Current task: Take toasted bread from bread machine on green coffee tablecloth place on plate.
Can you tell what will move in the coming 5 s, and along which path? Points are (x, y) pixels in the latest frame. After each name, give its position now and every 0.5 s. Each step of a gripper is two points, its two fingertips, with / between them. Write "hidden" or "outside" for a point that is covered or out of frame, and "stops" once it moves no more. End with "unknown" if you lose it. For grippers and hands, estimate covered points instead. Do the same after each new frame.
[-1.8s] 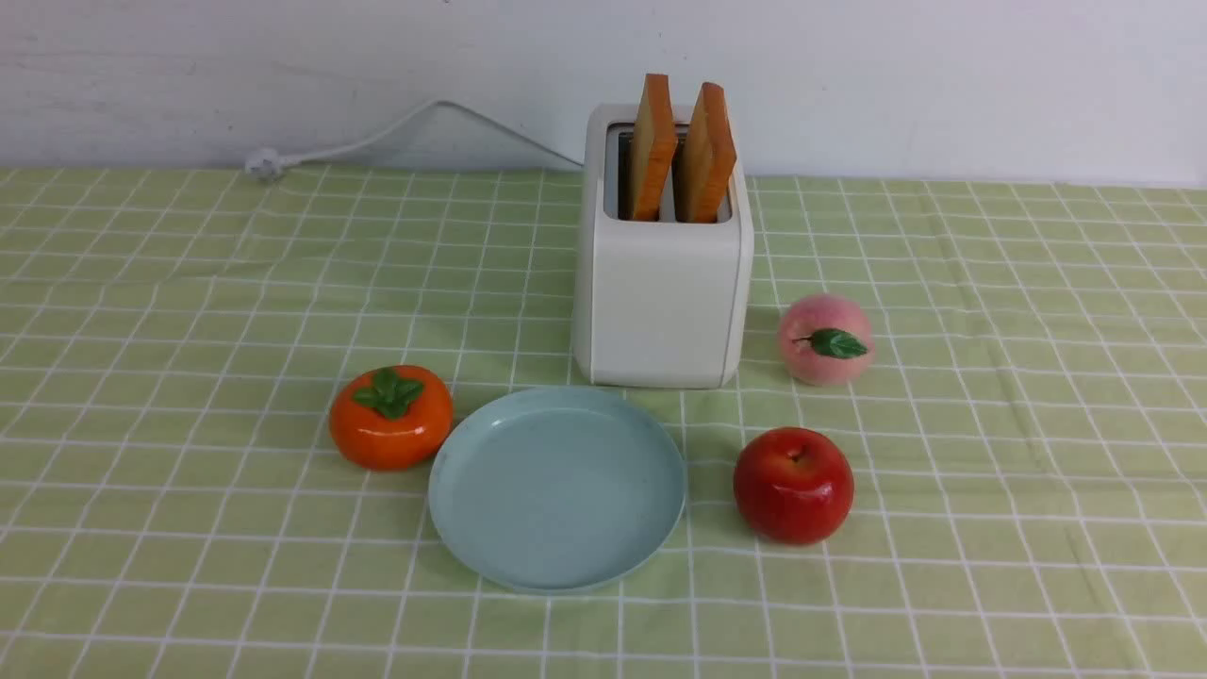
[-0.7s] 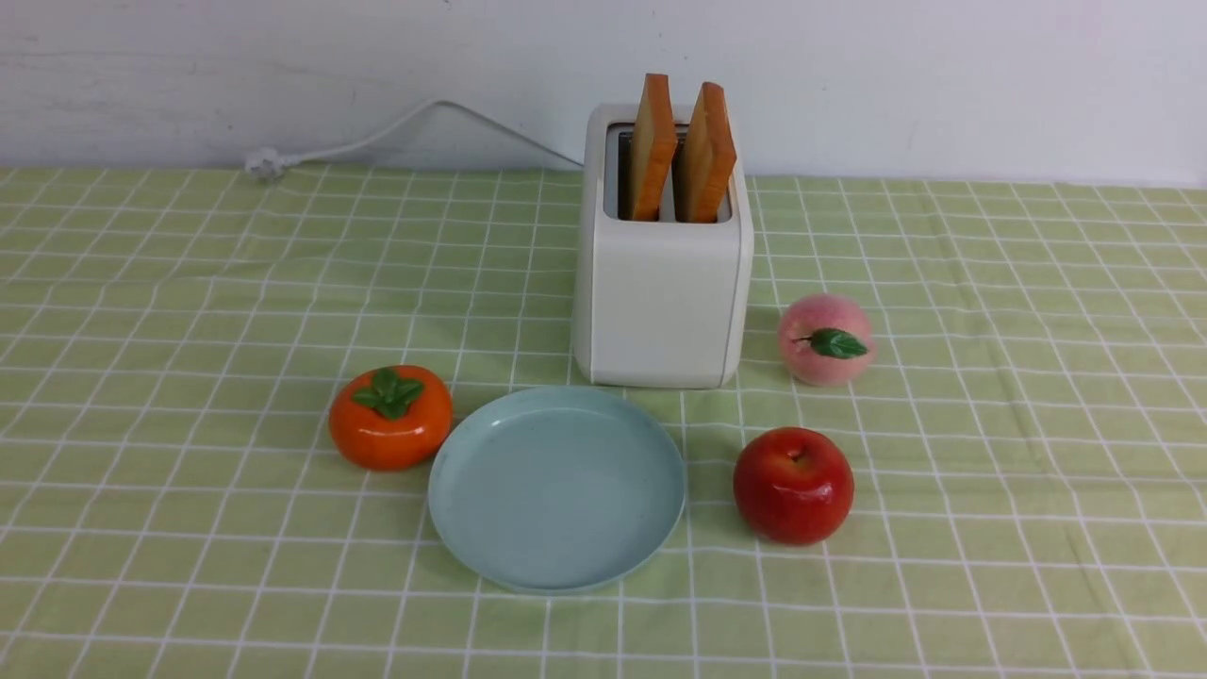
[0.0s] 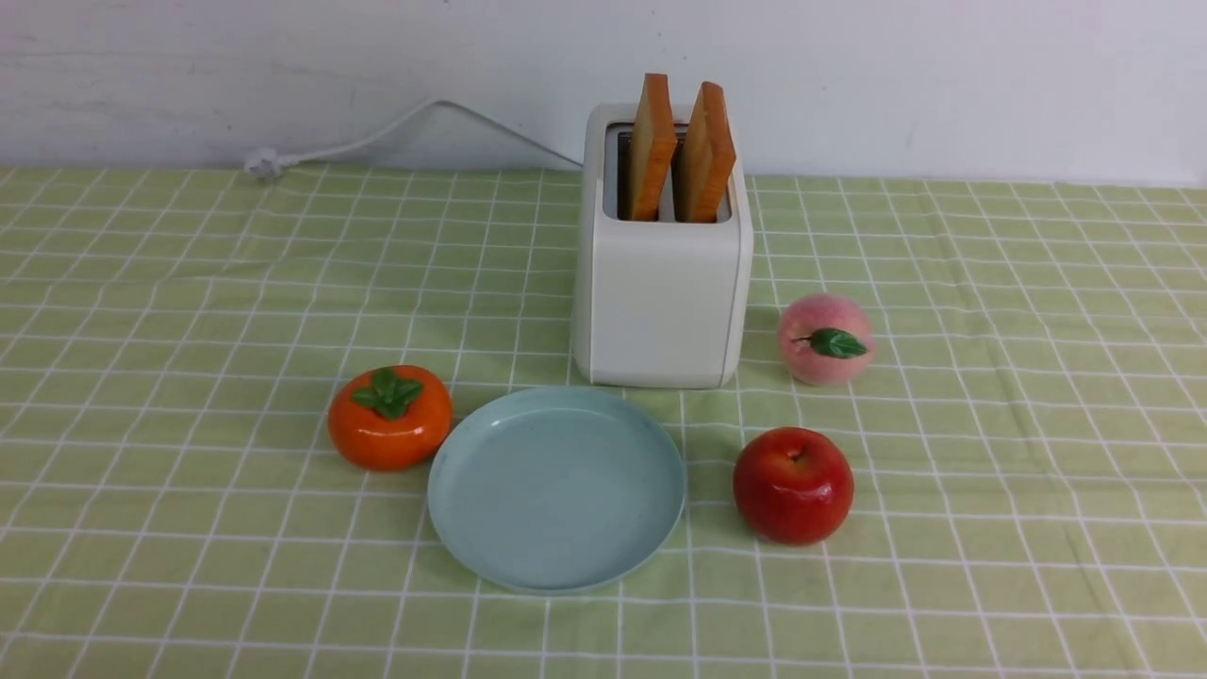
toast slice: (651, 155) (651, 155) (651, 155) (651, 155) (651, 155) (651, 155) (651, 155) (653, 151) (646, 84) (675, 78) (641, 268)
robot's left gripper: outside outside (120, 510)/(120, 510) (313, 343)/(313, 343) (552, 217)/(563, 219) (620, 176)/(685, 185) (647, 141)/(705, 152) (662, 127)/(684, 132) (658, 68)/(674, 70) outside (663, 295)/(681, 299)

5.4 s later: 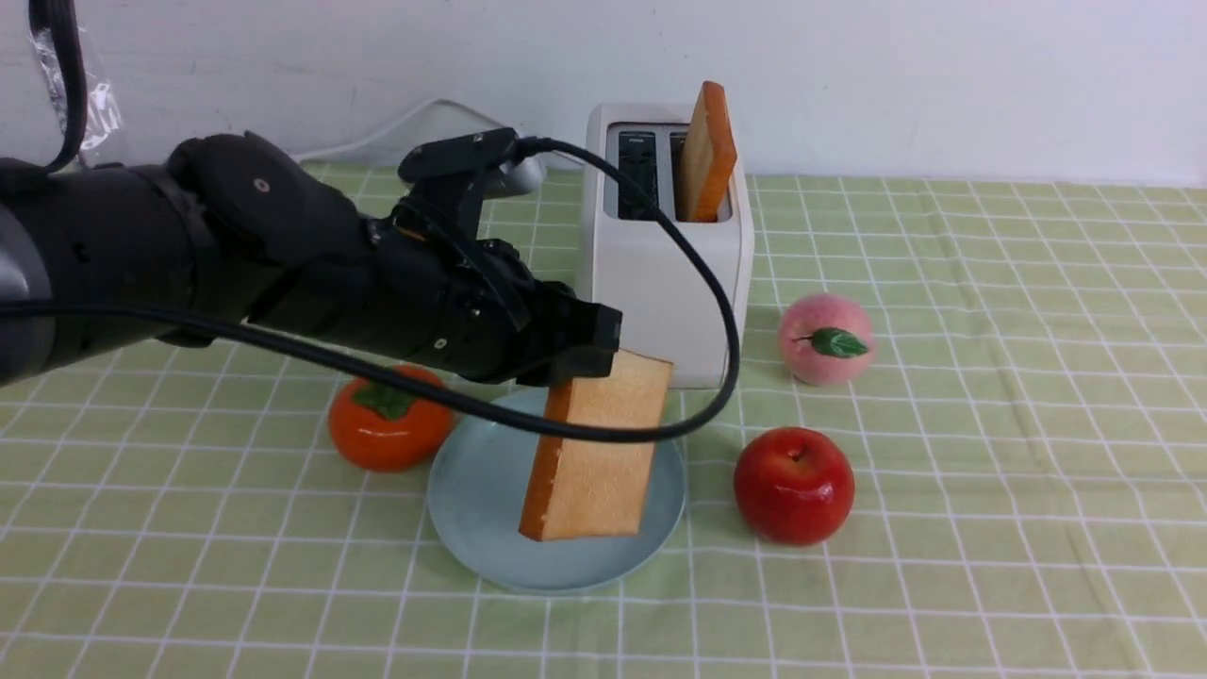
toast slice: (596, 445) (583, 452) (567, 467) (541, 502) stops
toast slice: (705, 158) (705, 158) (705, 158) (705, 158) (705, 158) (706, 158) (711, 156) (715, 154) (715, 129) (699, 98) (605, 285)
robot's left gripper: (592, 358)/(607, 359) (577, 390)/(597, 390) (497, 274)/(584, 300) (433, 177)/(434, 177) (171, 444)/(171, 444) (127, 546)/(127, 546) (129, 548)/(129, 548) (131, 552)/(131, 552) (134, 556)/(134, 556) (134, 556)/(134, 556) (142, 568)/(142, 568)
robot's right gripper: outside outside outside (1205, 463)/outside (921, 348)/(923, 347) (699, 137)/(736, 128) (690, 143)/(759, 142) (712, 159)/(746, 159) (720, 158)/(737, 158) outside (648, 259)/(664, 257)

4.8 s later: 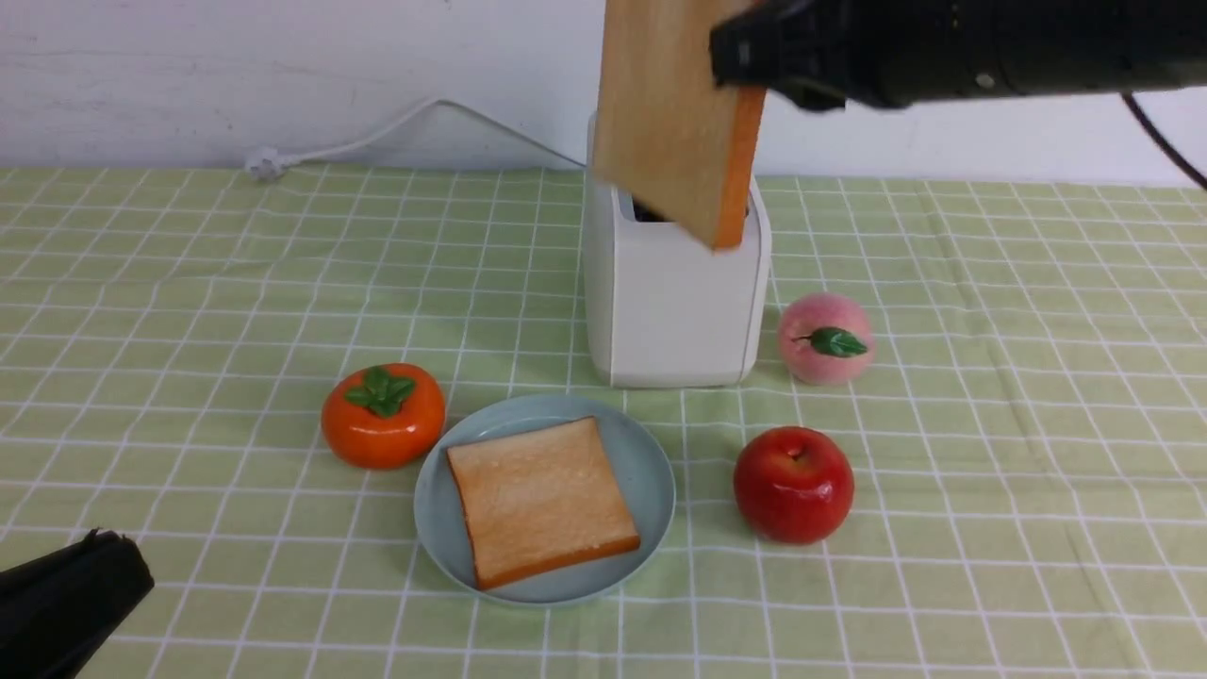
toast slice: (679, 106) (543, 398) (512, 444) (527, 473) stops
robot's left gripper: (135, 557)/(135, 557) (169, 630)/(170, 630) (170, 640)/(171, 641) (169, 636)/(169, 637) (155, 641)/(155, 641) outside outside outside outside stops
robot's right gripper: (714, 69)/(733, 66) (541, 366)/(555, 368) (538, 385)/(568, 392) (685, 393)/(741, 381) (1041, 375)/(1063, 368) outside outside outside outside stops

